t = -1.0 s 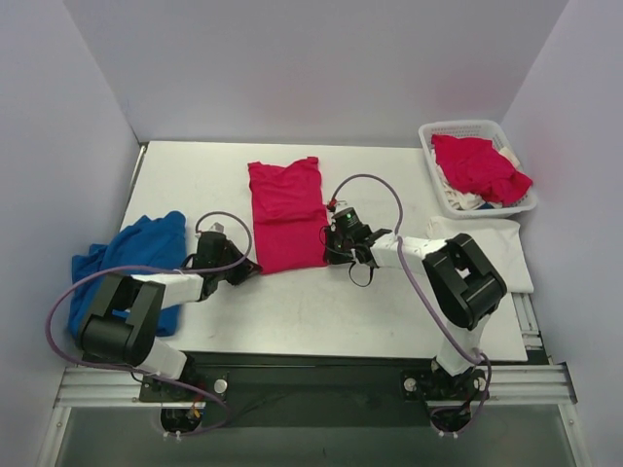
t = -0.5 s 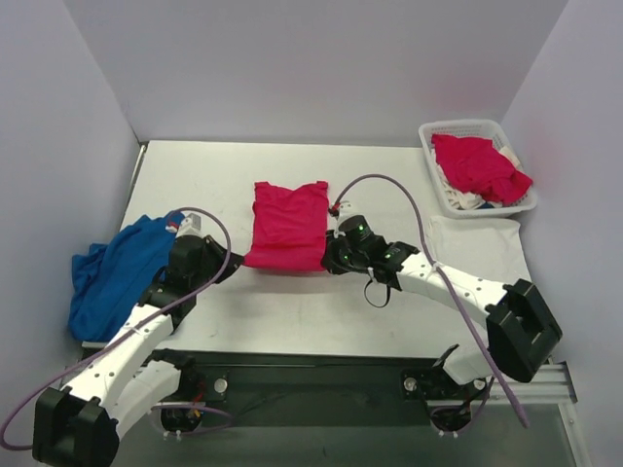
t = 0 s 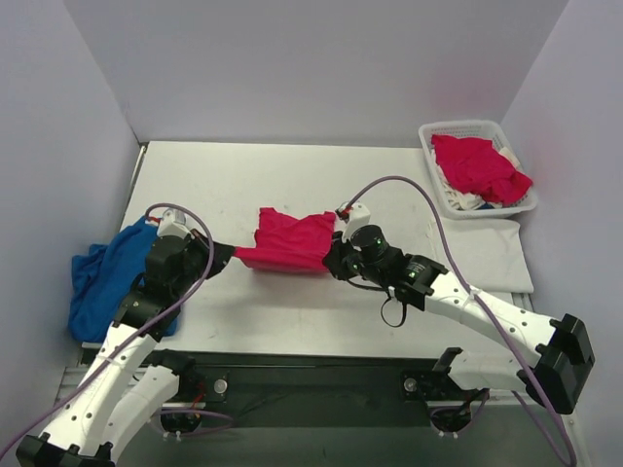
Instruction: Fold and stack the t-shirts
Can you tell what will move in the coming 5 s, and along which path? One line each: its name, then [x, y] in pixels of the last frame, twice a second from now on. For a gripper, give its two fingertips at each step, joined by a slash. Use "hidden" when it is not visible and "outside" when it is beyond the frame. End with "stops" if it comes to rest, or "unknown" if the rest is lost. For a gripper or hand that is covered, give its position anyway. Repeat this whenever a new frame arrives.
red t-shirt: [291, 242] [290, 247] [287, 250] [285, 262] [290, 256] [297, 245] stops
left gripper: [237, 252]/[237, 249] [237, 251]/[237, 248] [231, 253]/[231, 249] [238, 249]/[238, 246] [250, 232]/[250, 229] [262, 212]/[263, 209] [259, 196]/[266, 189] [267, 221]/[274, 215] [270, 233]/[275, 227] [264, 233]/[269, 228] [253, 234]/[259, 226]
right gripper: [324, 263]/[324, 259] [325, 267]/[325, 263] [320, 276]/[321, 272] [325, 268]/[325, 264] [327, 248]/[327, 244] [328, 226]/[327, 223] [336, 215]/[331, 209] [328, 231]/[324, 224] [332, 241]/[327, 237] [333, 241]/[334, 226] [332, 240]/[345, 206]

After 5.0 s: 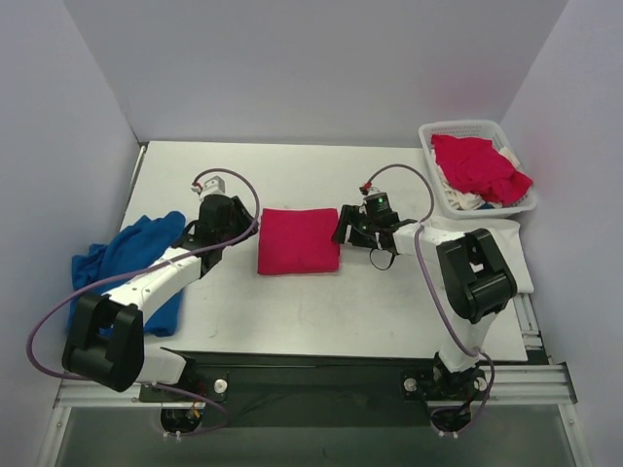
red t-shirt: [298, 242] [295, 243] [305, 248] [335, 255] [381, 260] [433, 260] [463, 259] [472, 253] [481, 247] [485, 249] [486, 250]
left gripper: [253, 233]/[259, 226] [251, 234]/[257, 227] [249, 234]/[255, 227] [250, 234]/[256, 227] [253, 230]/[259, 223] [258, 223]/[265, 215] [263, 222]/[269, 213] [262, 223]/[269, 215] [261, 226]/[268, 218] stops
right gripper: [333, 241]/[345, 206] [323, 236]/[338, 216] [333, 245]/[337, 238] [364, 253]/[365, 247] [408, 253]/[405, 248] [455, 245]/[452, 240] [487, 239]/[483, 234] [496, 227]/[492, 222] [498, 213]/[494, 209] stops

